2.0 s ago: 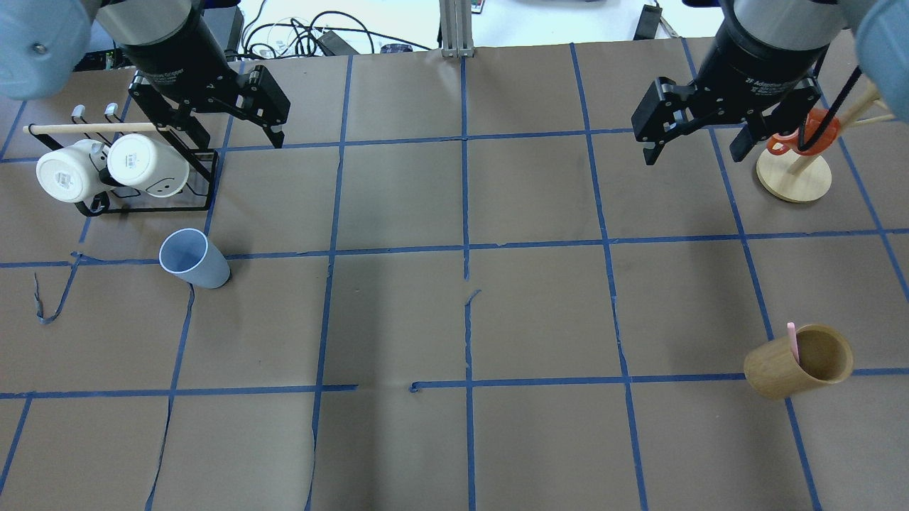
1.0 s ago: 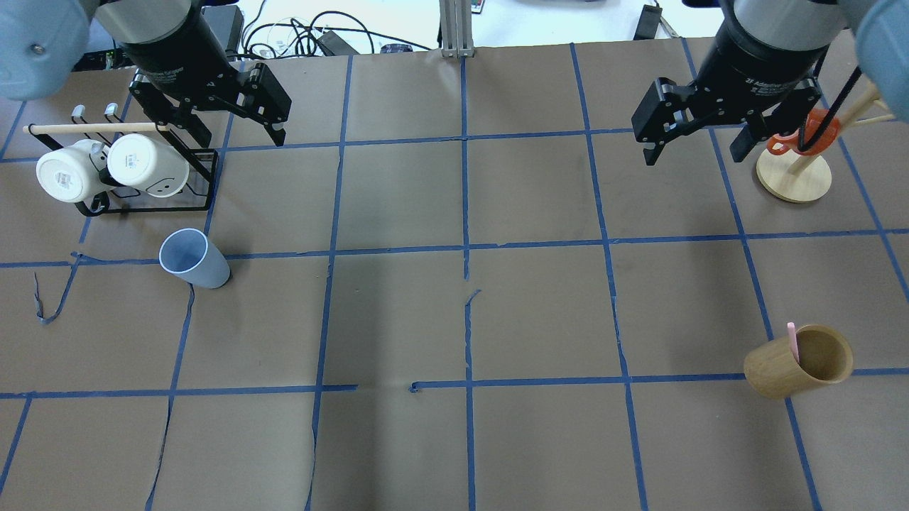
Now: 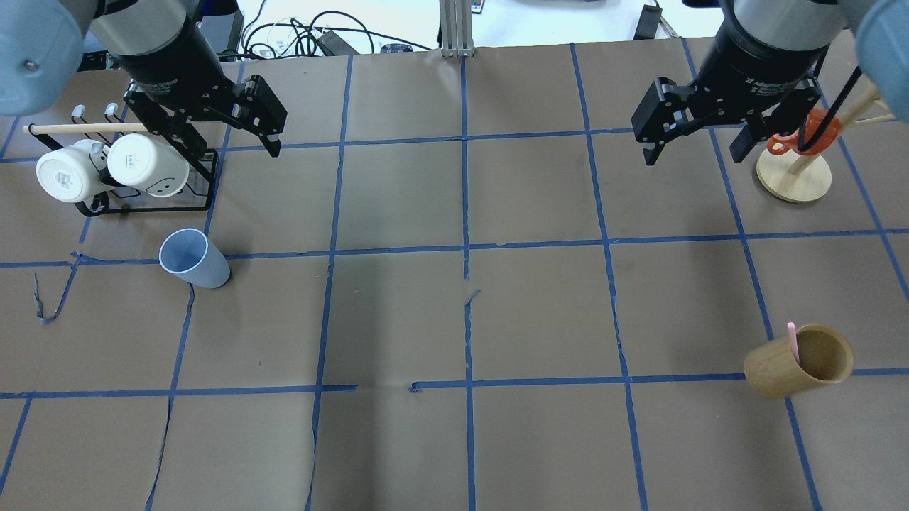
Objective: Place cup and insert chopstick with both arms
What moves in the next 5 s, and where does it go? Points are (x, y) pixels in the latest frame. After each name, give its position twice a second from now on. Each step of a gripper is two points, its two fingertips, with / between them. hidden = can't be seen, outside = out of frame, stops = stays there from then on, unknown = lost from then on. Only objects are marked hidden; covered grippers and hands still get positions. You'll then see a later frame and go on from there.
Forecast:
light blue cup: (195, 258) (195, 258) (195, 258) (195, 258) (196, 259) (215, 246) (276, 215) (378, 207) (438, 202) (455, 200) (461, 199)
robot's left gripper: (209, 158)/(276, 157) (213, 171)/(276, 173) (173, 228)/(230, 232) (195, 243)/(243, 249) (210, 245)/(234, 250) (227, 238)/(230, 239) (289, 206)/(292, 207) (404, 195)/(407, 195) (459, 190)/(462, 190) (472, 187)/(475, 187) (459, 179)/(488, 177)
robot's right gripper: (651, 157)/(731, 155) (651, 157)/(731, 155) (651, 157)/(731, 155) (651, 158)/(731, 156) (669, 165)/(751, 160) (692, 181)/(775, 172) (725, 203)/(808, 195) (756, 224)/(840, 219) (786, 321)/(870, 320) (775, 336)/(842, 347) (765, 330)/(813, 341)

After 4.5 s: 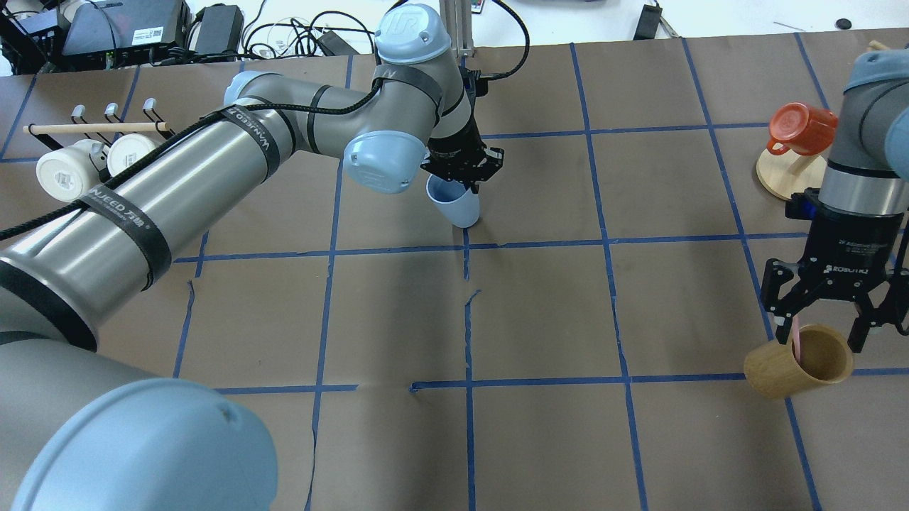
pink chopstick: (797, 349) (797, 348) (798, 347) (798, 346) (798, 346) (810, 338) (847, 345) (878, 326) (784, 275) (656, 216) (541, 159)
robot's left gripper: (472, 187)/(475, 187) (461, 180)/(486, 179) (402, 124)/(456, 117) (325, 95)/(382, 89) (276, 114)/(340, 114) (268, 131)/(332, 133) (269, 123)/(333, 125) (268, 121)/(333, 122) (269, 121)/(333, 122) (269, 123)/(333, 124) (269, 114)/(333, 115)
robot's right gripper: (777, 337)/(844, 347) (764, 329)/(814, 342) (777, 329)/(803, 336) (783, 332)/(799, 336) (792, 334)/(801, 337) (813, 334)/(817, 335) (859, 335)/(864, 336) (905, 315)/outside (854, 273)/(859, 275) (669, 202)/(673, 205) (529, 135)/(531, 139)

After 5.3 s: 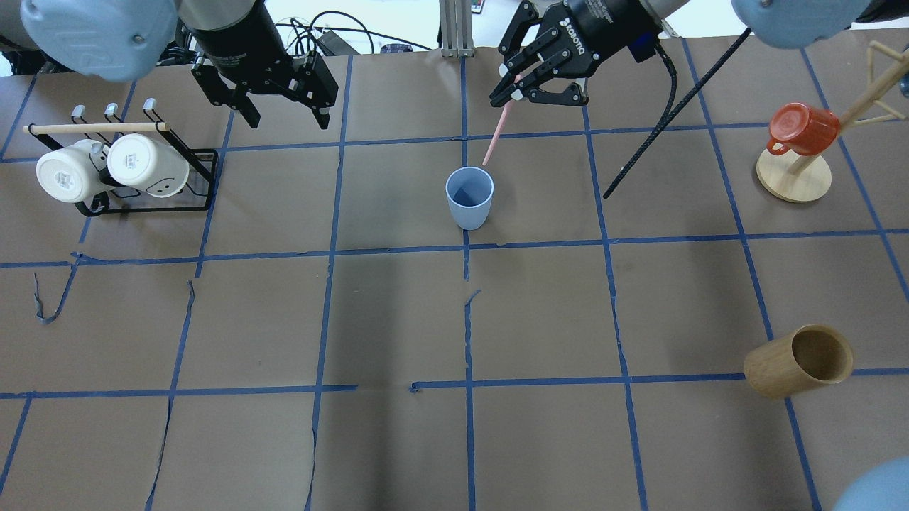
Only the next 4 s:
pink chopstick: (498, 128) (498, 153) (497, 178) (493, 200) stops
robot's left gripper: (261, 123)/(325, 123) (247, 123)/(312, 122) (242, 118)/(307, 118) (242, 120)/(307, 119) (242, 121)/(308, 121) (243, 122)/(309, 122) (246, 123)/(311, 124) (248, 125)/(313, 126) (248, 131)/(313, 133)
robot's right gripper: (496, 99)/(498, 102) (475, 100)/(477, 104) (470, 117)/(472, 120) (468, 90)/(488, 134) (493, 90)/(534, 148) (590, 131)/(665, 143) (640, 176)/(718, 160) (638, 191)/(715, 175) (643, 179)/(720, 169)

